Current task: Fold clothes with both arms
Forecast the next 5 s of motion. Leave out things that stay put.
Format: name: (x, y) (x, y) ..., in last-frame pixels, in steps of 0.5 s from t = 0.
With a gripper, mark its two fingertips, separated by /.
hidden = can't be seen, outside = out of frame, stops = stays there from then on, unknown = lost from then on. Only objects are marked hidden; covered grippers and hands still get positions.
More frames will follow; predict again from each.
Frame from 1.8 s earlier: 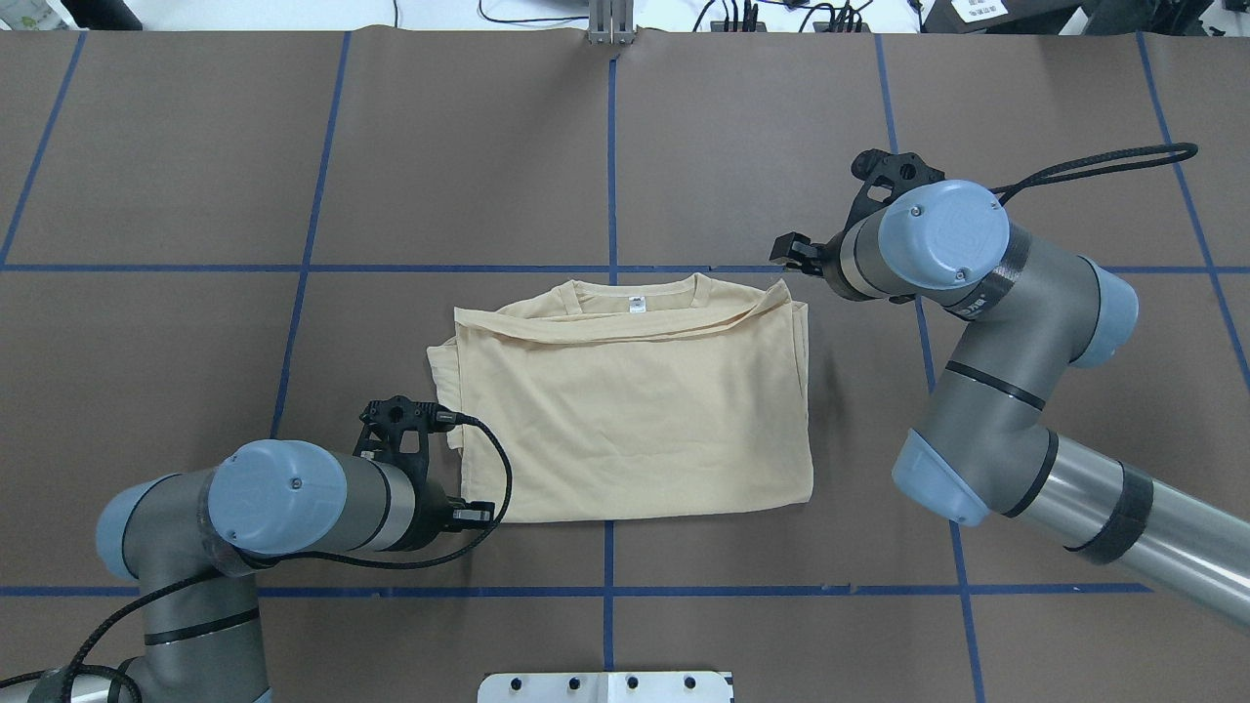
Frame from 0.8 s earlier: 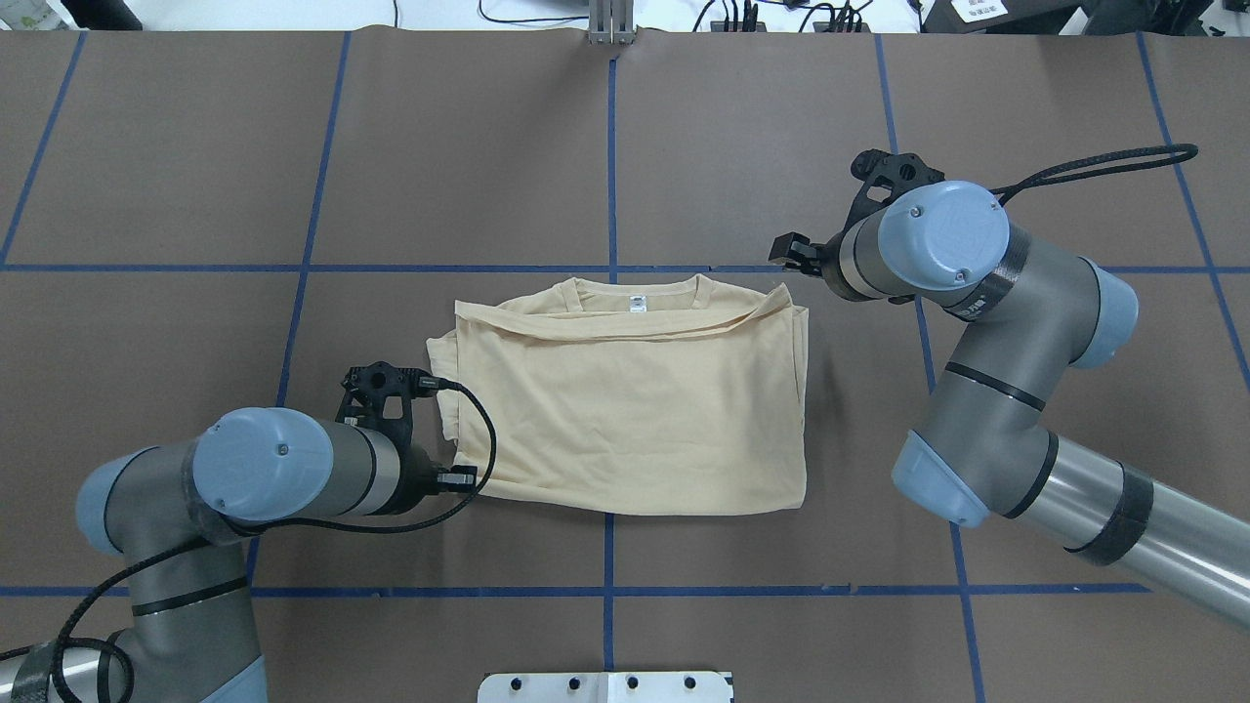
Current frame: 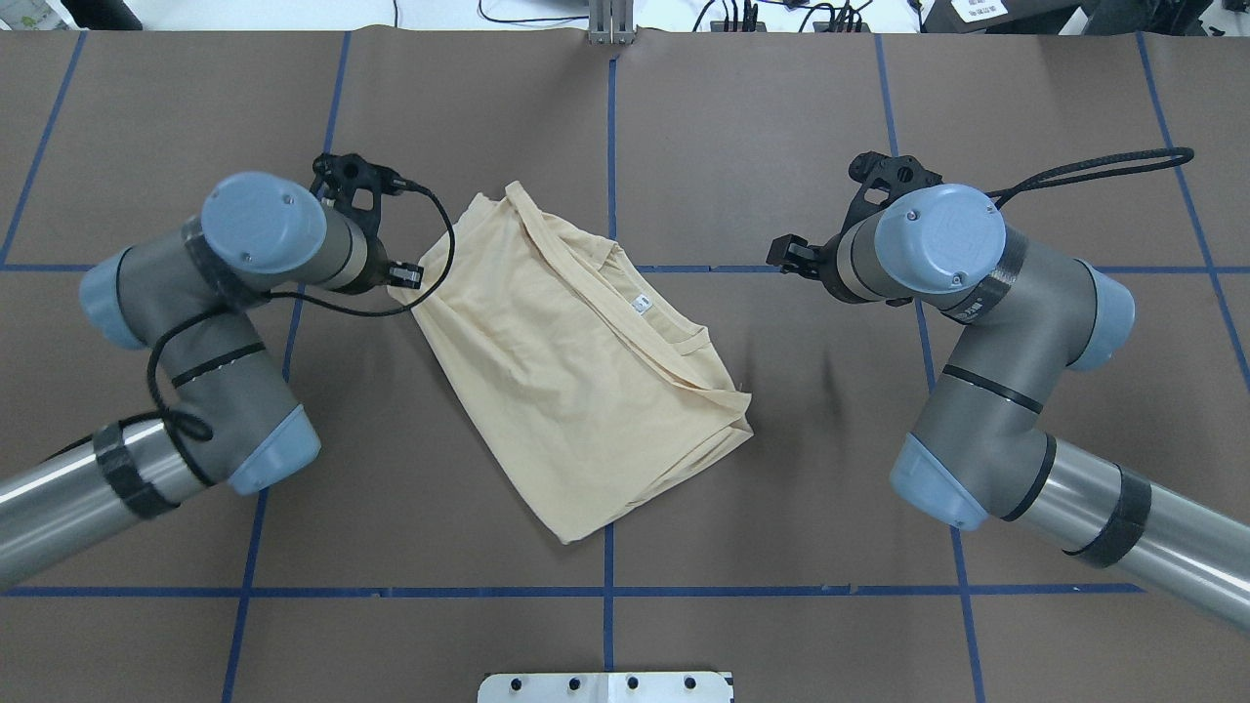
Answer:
cream T-shirt: (568, 363) (523, 313) (520, 309) (520, 309) (520, 309) (520, 309) (520, 309) (521, 310) (528, 316) (547, 330) (565, 345)
robot's left gripper: (392, 271)/(393, 271) (404, 156)/(408, 157) (378, 151)/(424, 172) (360, 162)/(418, 189) stops
robot's right gripper: (787, 266)/(855, 289) (784, 267)/(853, 290) (748, 261)/(816, 285) (656, 259)/(721, 289) (623, 302)/(679, 329) (641, 332)/(666, 343) (637, 339)/(662, 350) (637, 349)/(655, 356) (666, 367)/(668, 368) (696, 418)/(707, 422) (638, 402)/(698, 416)

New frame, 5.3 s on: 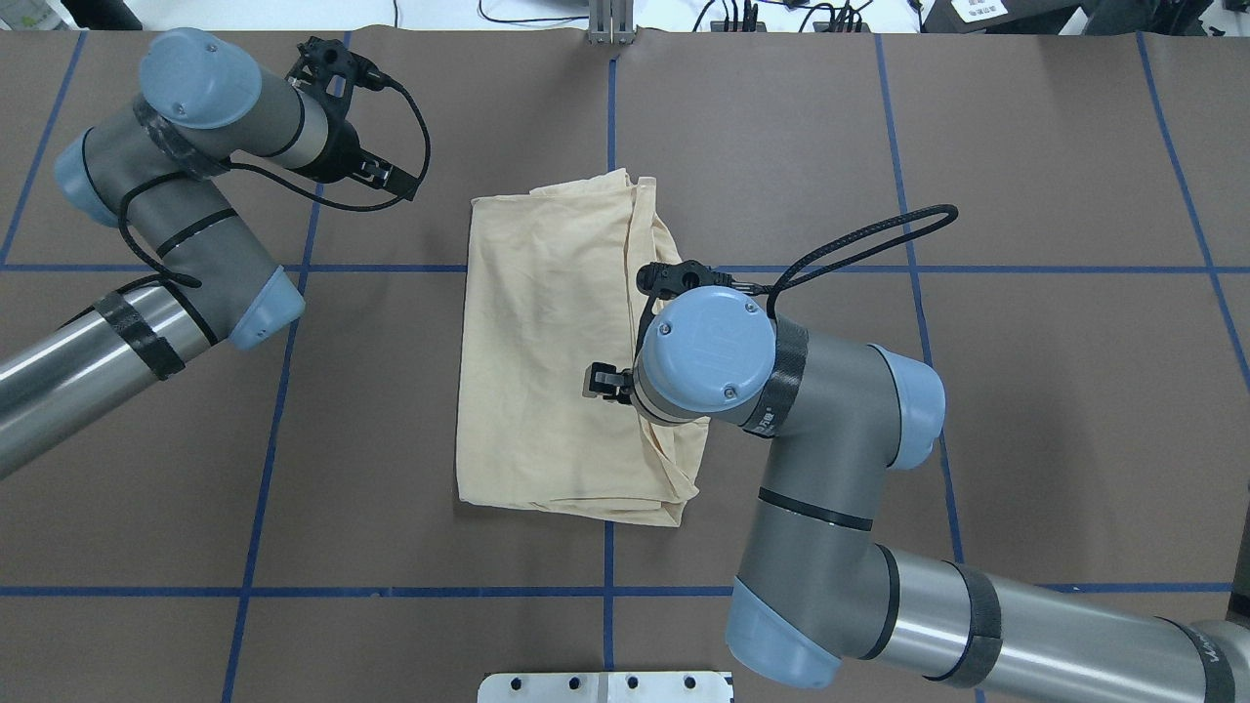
robot's left gripper: (355, 166)/(412, 193) (355, 168)/(412, 194) (355, 168)/(413, 195) (356, 169)/(413, 196) (356, 169)/(413, 196) (357, 168)/(414, 195) (362, 165)/(419, 193) (374, 182)/(430, 210) (394, 275)/(453, 292) (391, 409)/(459, 417) (420, 464)/(487, 466)
robot's right gripper: (614, 392)/(692, 403) (607, 369)/(686, 374) (607, 404)/(683, 386) (616, 434)/(683, 400) (638, 450)/(701, 412) (655, 456)/(716, 417) (716, 436)/(777, 399) (786, 421)/(857, 385) (763, 368)/(842, 350) (748, 357)/(829, 349) (748, 356)/(829, 348)

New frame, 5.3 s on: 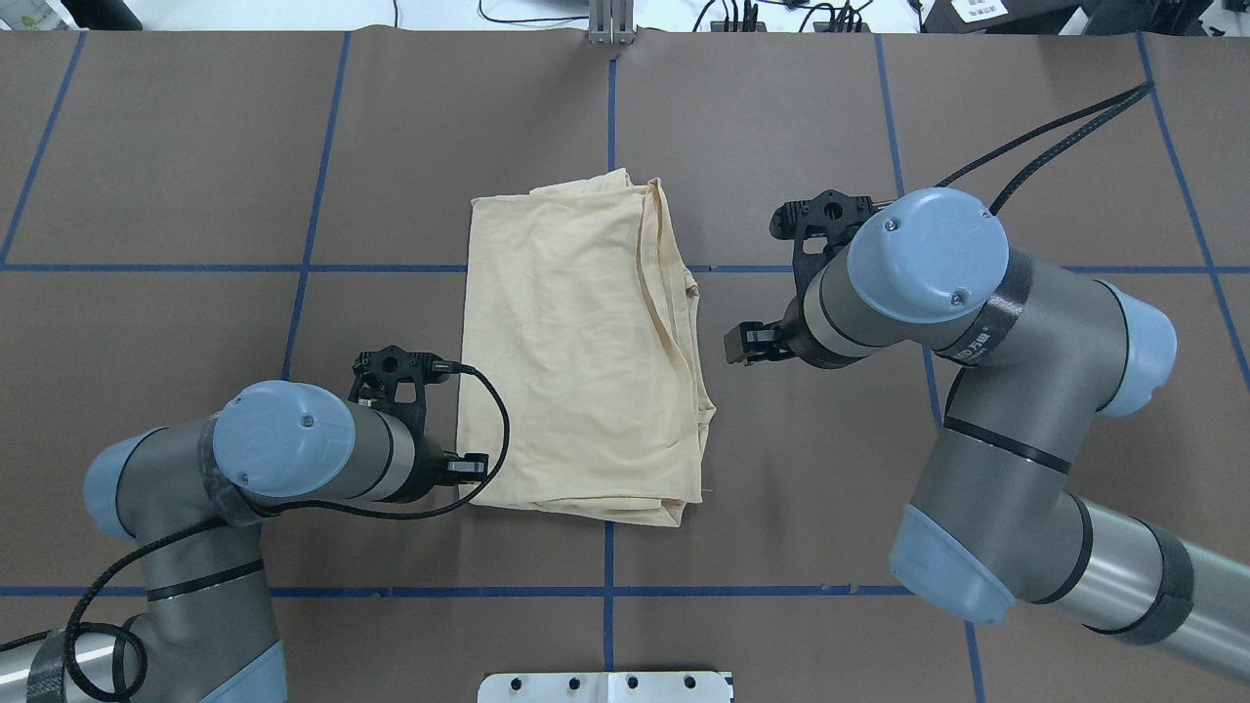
robot's left gripper: (439, 472)/(479, 473) (452, 475)/(483, 476) (454, 477)/(486, 477) (455, 478)/(485, 476) (463, 484)/(481, 482) stops
robot's right gripper: (748, 357)/(829, 349) (747, 360)/(828, 352) (747, 362)/(827, 354) (747, 363)/(827, 355) (747, 364)/(827, 355) (747, 366)/(827, 358) (740, 375)/(820, 369) (689, 373)/(761, 377) (680, 397)/(729, 398) (680, 412)/(722, 413) (680, 419)/(714, 419)

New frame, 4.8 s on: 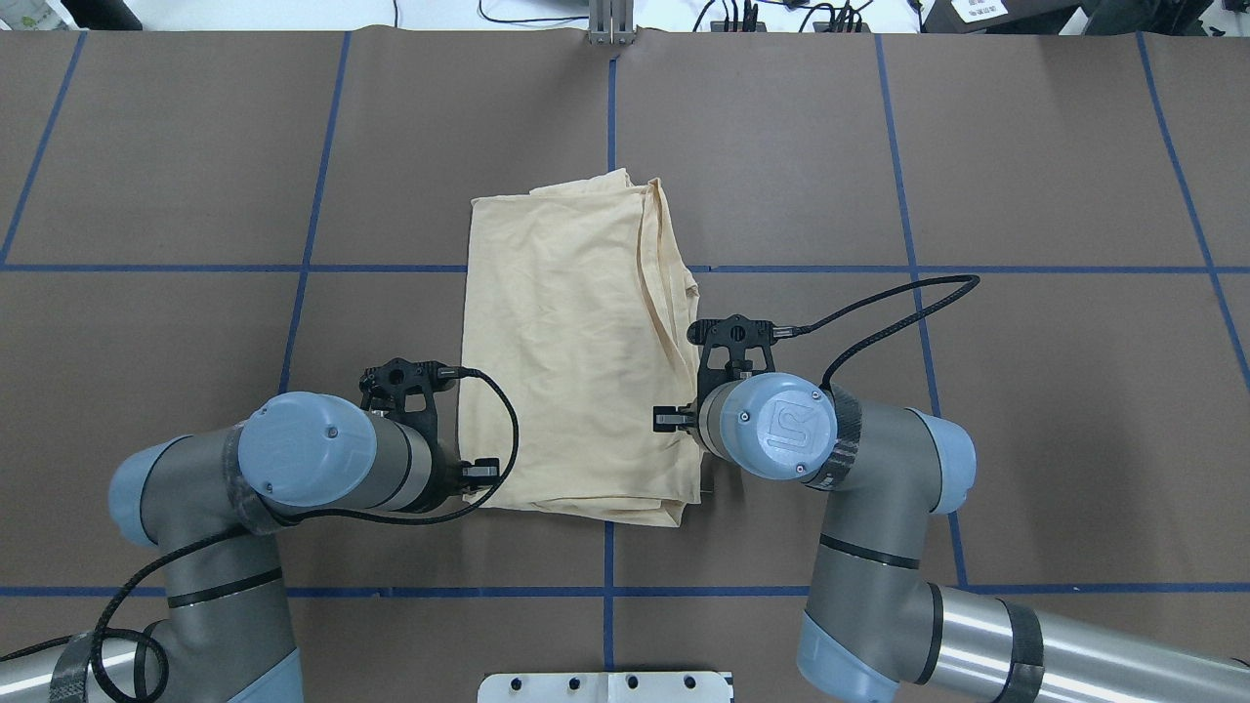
cream T-shirt: (576, 353) (576, 354) (577, 360) (587, 392) (597, 423) (605, 445) (605, 385) (608, 354) (612, 335) (616, 321) (615, 320)
robot's left gripper: (472, 483)/(473, 483) (471, 484)/(472, 483) (472, 484)/(473, 484) (480, 484)/(481, 484) (495, 544)/(496, 544) (493, 552)/(495, 552) (503, 416)/(504, 416) (506, 318)/(507, 318) (493, 288)/(494, 288) (479, 275)/(486, 276) (409, 242)/(469, 259)
robot's right gripper: (680, 418)/(720, 418) (687, 420)/(699, 420) (688, 428)/(690, 428) (686, 428)/(689, 428) (705, 491)/(708, 491) (713, 492)/(716, 492) (709, 391)/(712, 392) (695, 310)/(697, 310) (682, 266)/(685, 266) (698, 251)/(702, 251) (650, 236)/(705, 247)

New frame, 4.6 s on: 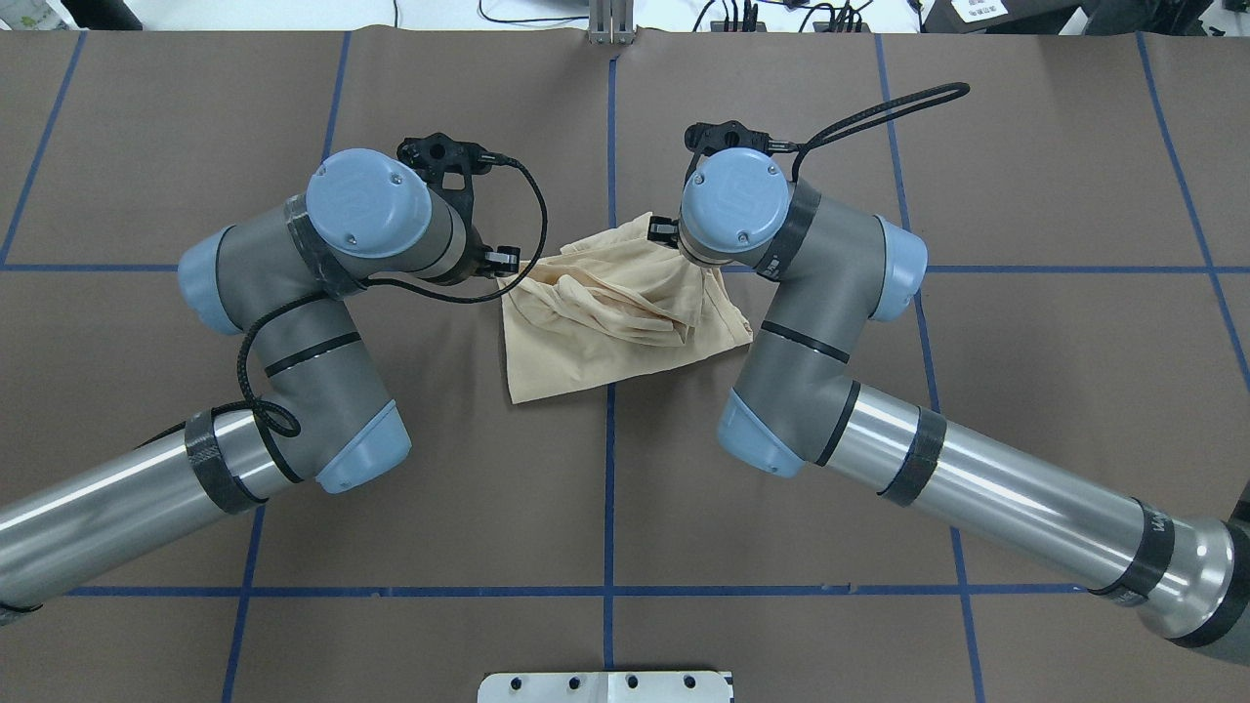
robot's left gripper: (468, 267)/(490, 269) (391, 238)/(455, 260) (378, 238)/(440, 261) stops
robot's right gripper: (692, 245)/(705, 248) (636, 243)/(701, 257) (601, 320)/(673, 309) (625, 343)/(675, 294) (635, 360)/(671, 312) (646, 329)/(660, 309) (634, 322)/(653, 298) (625, 336)/(649, 305) (629, 340)/(652, 311) (640, 317)/(641, 315) (651, 251)/(652, 251)

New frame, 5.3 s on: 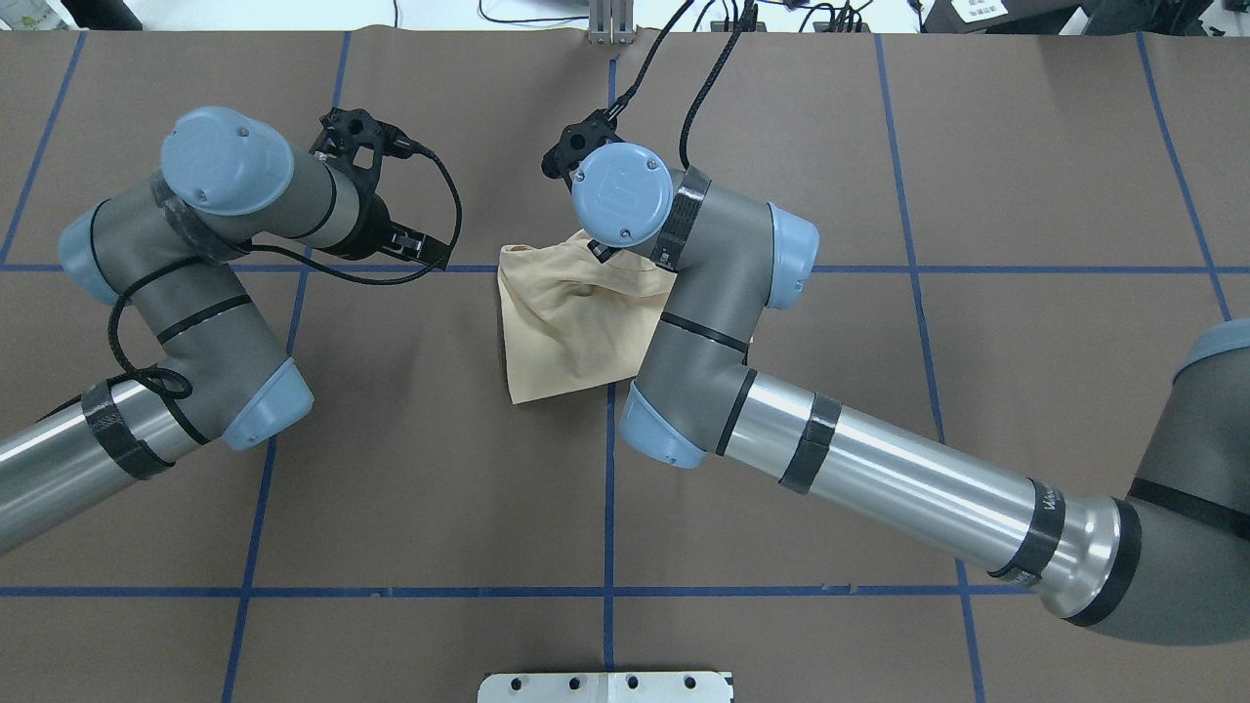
robot's left gripper: (377, 238)/(441, 260) (380, 244)/(444, 265) (381, 244)/(445, 266) (315, 225)/(381, 254) (135, 155)/(204, 202) outside/(6, 213) outside outside outside outside outside
robot's right gripper: (641, 224)/(642, 224) (630, 215)/(653, 197) (611, 183)/(680, 166) (765, 190)/(841, 183) (998, 199)/(1074, 181) outside outside outside stops

